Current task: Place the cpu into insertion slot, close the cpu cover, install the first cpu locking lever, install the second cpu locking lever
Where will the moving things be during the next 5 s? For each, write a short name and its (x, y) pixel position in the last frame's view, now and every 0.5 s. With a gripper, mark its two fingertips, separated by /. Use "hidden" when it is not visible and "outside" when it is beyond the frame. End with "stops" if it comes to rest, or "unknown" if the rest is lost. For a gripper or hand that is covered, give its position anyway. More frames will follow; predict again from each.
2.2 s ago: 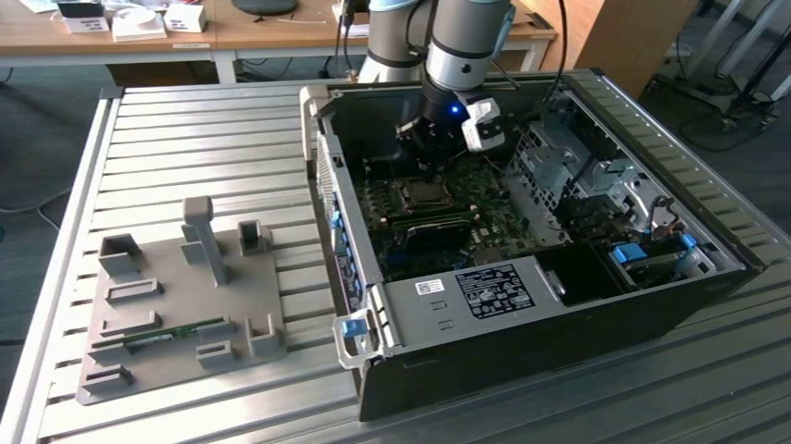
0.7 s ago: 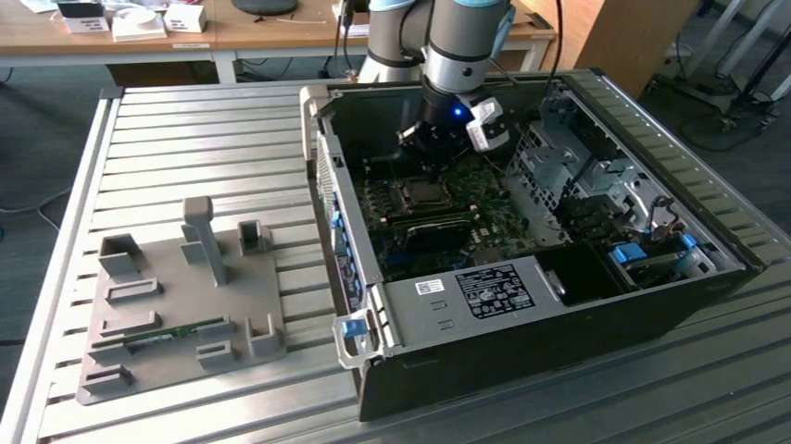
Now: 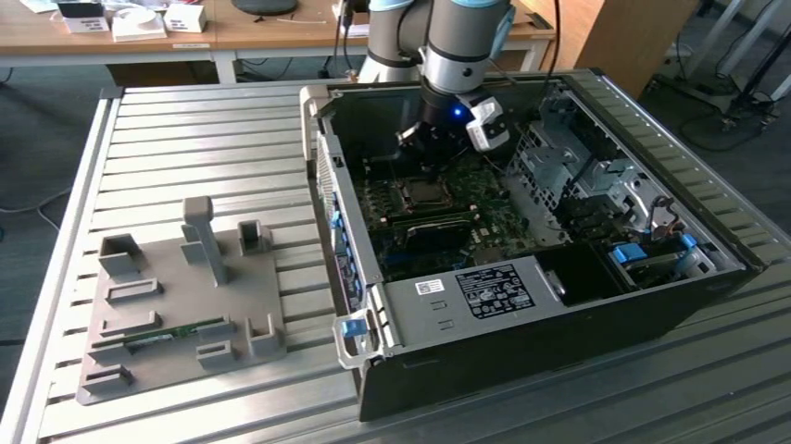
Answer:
gripper: (433, 177)/(433, 177) (429, 179)/(429, 179) (429, 179)/(429, 179) (428, 179)/(428, 179) (424, 180)/(424, 180) (423, 180)/(422, 180) (423, 180)/(422, 180) (421, 180)/(420, 180) stops

